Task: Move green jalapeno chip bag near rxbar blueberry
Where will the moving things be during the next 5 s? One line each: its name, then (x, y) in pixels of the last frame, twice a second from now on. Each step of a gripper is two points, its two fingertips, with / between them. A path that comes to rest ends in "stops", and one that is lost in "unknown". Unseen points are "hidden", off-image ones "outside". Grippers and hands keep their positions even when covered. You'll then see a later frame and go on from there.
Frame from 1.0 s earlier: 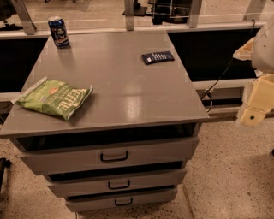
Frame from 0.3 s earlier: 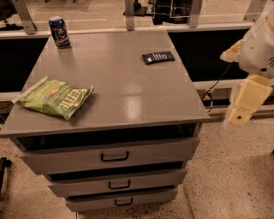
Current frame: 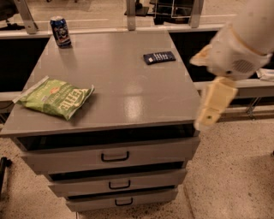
robot gripper with yellow fingers: (201, 127)/(191, 62) (155, 122)/(144, 58) (140, 120)/(128, 57) (113, 123)/(107, 61) (92, 122)/(91, 63) (72, 119)/(77, 65) (53, 116)/(63, 67) (52, 115)/(63, 74) (53, 109)/(60, 84) (56, 98)/(59, 88) (60, 90)/(61, 87)

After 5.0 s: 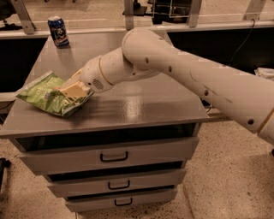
green jalapeno chip bag: (55, 94) (69, 84) (91, 75) (96, 75) (114, 73) (152, 66) (174, 65) (183, 66) (184, 66) (180, 67) (178, 67)
robot gripper with yellow fingers: (60, 90)/(61, 87) (73, 80)/(75, 77) (95, 71)/(96, 67) (101, 70)/(102, 66) (118, 67)/(119, 64) (155, 61)/(157, 58) (178, 61)/(180, 57) (188, 62)/(190, 59) (188, 62)/(189, 59) (183, 63)/(185, 60) (180, 64)/(182, 61)

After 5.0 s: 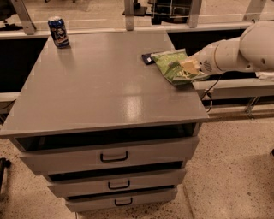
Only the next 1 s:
robot gripper with yellow fingers: (180, 64)/(182, 61) (172, 71)/(187, 53) (166, 74)/(203, 38)

